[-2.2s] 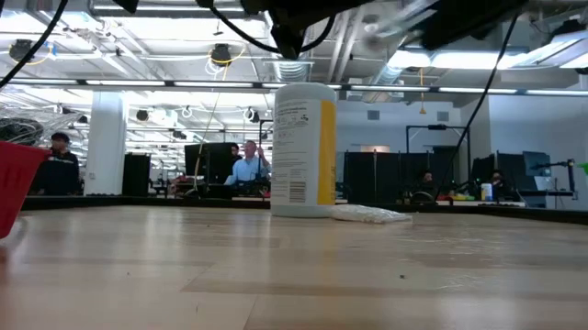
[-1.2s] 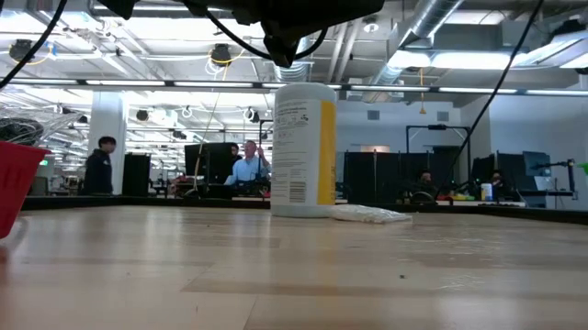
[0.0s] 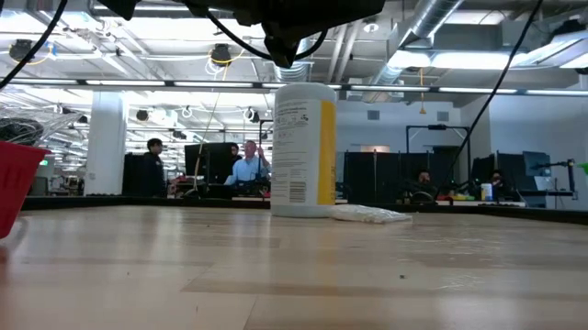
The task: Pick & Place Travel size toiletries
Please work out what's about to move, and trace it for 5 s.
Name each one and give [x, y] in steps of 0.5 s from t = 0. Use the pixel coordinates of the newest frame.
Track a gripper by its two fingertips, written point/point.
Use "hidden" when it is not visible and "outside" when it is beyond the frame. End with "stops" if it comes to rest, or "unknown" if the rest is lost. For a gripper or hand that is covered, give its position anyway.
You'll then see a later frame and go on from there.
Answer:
robot's left gripper: outside outside [378, 12]/outside [369, 78]/[375, 74] [361, 108]/[367, 108] [361, 156]/[367, 159] [365, 162]/[371, 165] stops
robot's right gripper: outside outside outside outside outside outside/[569, 90] [443, 100]/[444, 98] [418, 167]/[420, 159] [392, 182]/[393, 175] [382, 192]/[382, 186] [381, 219]/[380, 212]

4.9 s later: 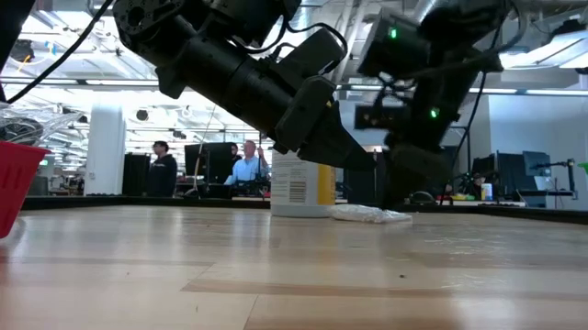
clear Vanity Pack pouch: [370, 214] [363, 214] [362, 214] [362, 214] [362, 214] [362, 214] [362, 214] [361, 212] [364, 209] [369, 201] [369, 161]
robot's left gripper: [368, 165]/[374, 167] [366, 168]/[372, 170] [366, 168]/[372, 170] [366, 168]/[372, 170] [365, 169]/[371, 171] [361, 175]/[367, 177] [360, 177]/[365, 179] [352, 186]/[357, 190] stops
robot's right gripper: [379, 209]/[379, 203] [372, 220]/[372, 213] [373, 218]/[373, 218] [374, 203]/[374, 203] [369, 200]/[369, 198] [360, 201]/[366, 193] [359, 210]/[365, 201] [357, 220]/[363, 211] [361, 217]/[361, 217] [369, 196]/[369, 196] [376, 139]/[376, 139]

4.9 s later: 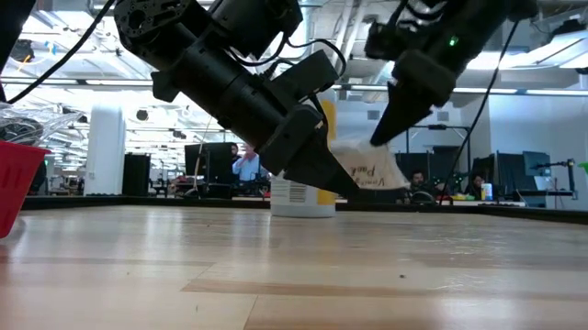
clear Vanity Pack pouch: [367, 165] [381, 145] [395, 125] [403, 104] [393, 86] [388, 77] [383, 73] [362, 71] [296, 48] [170, 15] hidden
robot's left gripper: [351, 187]/[356, 191] [347, 184]/[353, 188] [353, 139]/[359, 141] [356, 109]/[361, 110] [351, 115]/[355, 118] [362, 96]/[369, 96] [368, 92]/[368, 92] [358, 101]/[359, 101] [281, 53]/[281, 52] [166, 12]/[165, 10] outside
robot's right gripper: [371, 146]/[371, 146] [400, 107]/[400, 107] [421, 93]/[421, 93] [420, 78]/[420, 78] [409, 48]/[409, 48] [399, 39]/[399, 39] [398, 44]/[398, 44] [405, 42]/[399, 54] [413, 41]/[402, 61] stops

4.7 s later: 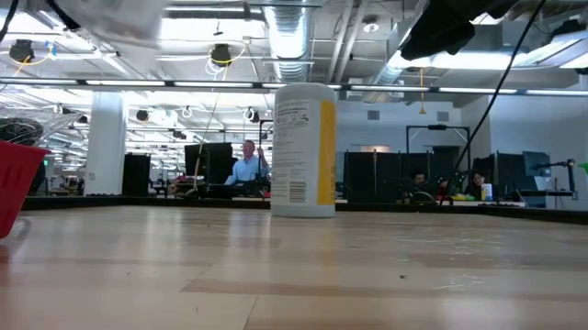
robot's left gripper: outside outside outside outside outside outside outside outside outside outside [117, 49]/[112, 38]
robot's right gripper: [412, 43]/[402, 60] [411, 43]/[402, 59] [411, 43]/[402, 59] [411, 43]/[402, 59] [410, 44]/[403, 58] [410, 44]/[403, 58] [410, 44]/[403, 58] [410, 44]/[403, 58] [404, 46]/[398, 57] [389, 40]/[387, 46] [415, 24]/[413, 31]

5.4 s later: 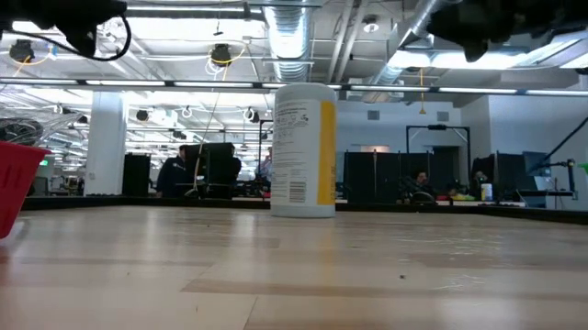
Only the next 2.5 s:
robot's left gripper: [127, 4]/outside [137, 42]/[129, 32] [151, 74]/[145, 66] [154, 83]/[146, 75] [155, 111]/[148, 105] [155, 120]/[148, 115]
robot's right gripper: [429, 18]/[426, 26] [424, 55]/[422, 60] [423, 68]/[421, 73] [427, 97]/[425, 103] [426, 109]/[425, 113] [436, 102]/[433, 106]

